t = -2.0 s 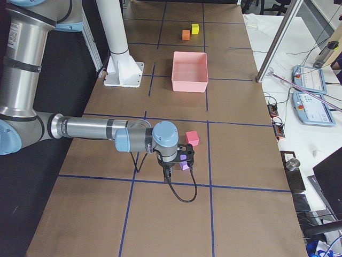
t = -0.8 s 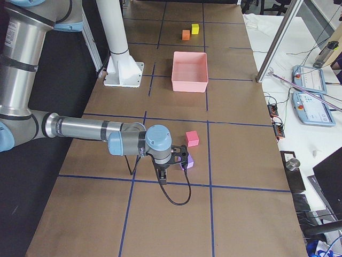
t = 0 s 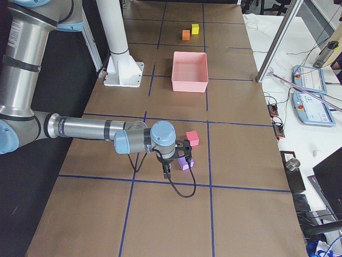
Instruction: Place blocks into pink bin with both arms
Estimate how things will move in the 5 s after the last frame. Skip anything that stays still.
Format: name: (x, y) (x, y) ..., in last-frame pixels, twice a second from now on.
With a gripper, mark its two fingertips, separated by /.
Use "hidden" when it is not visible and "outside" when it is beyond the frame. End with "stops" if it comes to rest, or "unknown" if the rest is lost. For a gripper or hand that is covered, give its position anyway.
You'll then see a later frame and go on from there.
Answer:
purple block: (185, 162) (185, 162) (185, 162) (184, 162) (185, 160) (186, 157) (187, 138) (188, 122) (186, 97) (183, 67) (184, 69)
robot's left gripper: outside outside outside outside outside outside outside outside/(183, 3) (187, 10)/(185, 13) (185, 22)/(184, 26) (185, 28)/(184, 32)
robot's right gripper: (167, 155)/(168, 173) (177, 149)/(182, 164) (182, 150)/(189, 164) (181, 153)/(189, 167) (181, 154)/(188, 167) (184, 156)/(189, 164) (186, 134)/(191, 142) (188, 100)/(191, 107) (184, 71)/(185, 78) (184, 63)/(183, 70) (185, 67)/(185, 74)

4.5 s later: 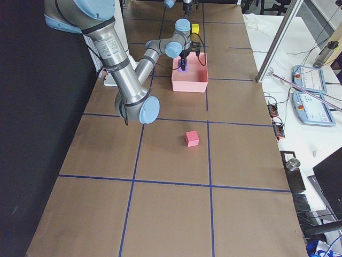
purple block: (183, 65) (184, 70) (185, 74) (186, 77) stops
pinkish-red block: (192, 138) (192, 138) (192, 138) (192, 138) (192, 138) (192, 138) (192, 138) (192, 138) (191, 138) (189, 138) (189, 132)
orange block: hidden hidden hidden hidden hidden (187, 52) (187, 58) (187, 66) (188, 69) stops
robot's left gripper: (185, 23)/(185, 26) (185, 28)/(184, 32) (185, 33)/(185, 37) (186, 36)/(186, 39) (193, 37)/(193, 39) (189, 47)/(191, 48) (184, 58)/(185, 59) (183, 56)/(185, 59) (184, 56)/(185, 58) (184, 55)/(186, 57) (188, 47)/(189, 47)
robot's right gripper: (184, 64)/(183, 70) (185, 67)/(185, 74) (189, 69)/(187, 79) (194, 83)/(192, 94) (198, 103)/(198, 114) (199, 117)/(201, 128) (200, 124)/(204, 136) (197, 127)/(201, 139) (191, 129)/(195, 141) (189, 131)/(193, 143) (187, 132)/(189, 140)

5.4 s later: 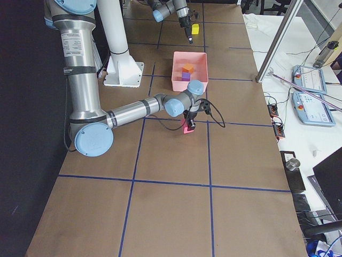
pinkish-red block: (188, 126) (186, 107) (184, 87) (182, 74) (180, 76) (178, 79) stops
robot's left gripper: (192, 41)/(193, 42) (195, 33)/(195, 36) (196, 25)/(195, 29) (196, 20)/(194, 25) (195, 20)/(193, 25) (192, 21)/(191, 26) (194, 23)/(195, 28) (193, 24)/(195, 29) (195, 27)/(196, 30) (196, 29)/(198, 30) (187, 36)/(190, 37)
robot's right gripper: (186, 112)/(189, 120) (183, 81)/(185, 88) (181, 70)/(183, 76) (180, 70)/(182, 77) (178, 67)/(181, 76) (179, 65)/(182, 75) (178, 69)/(180, 80) stops

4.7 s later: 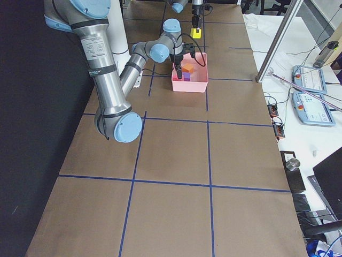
yellow block: (196, 33) hidden hidden (183, 64) stops
robot's left gripper: (194, 32)/(197, 33) (183, 40)/(186, 41) (180, 47)/(183, 47) (179, 44)/(184, 46) (182, 36)/(186, 37) (183, 21)/(183, 24) (182, 8)/(179, 12) (179, 1)/(176, 5) outside outside outside
robot's right gripper: (178, 68)/(180, 79) (178, 71)/(179, 82) (176, 78)/(177, 89) (176, 82)/(176, 93) (176, 94)/(177, 106) (175, 112)/(177, 125) (170, 135)/(174, 152) (160, 149)/(162, 168) (158, 152)/(161, 170) (156, 154)/(158, 172) (156, 154)/(158, 172)

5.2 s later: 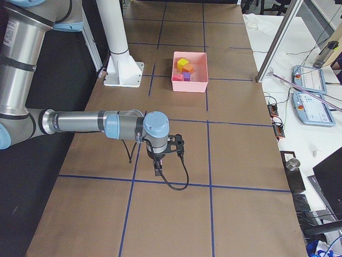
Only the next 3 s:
robot's right gripper: (156, 154)/(158, 172) (158, 153)/(160, 172) (165, 152)/(168, 171) (165, 153)/(168, 171) (166, 155)/(168, 173) stops

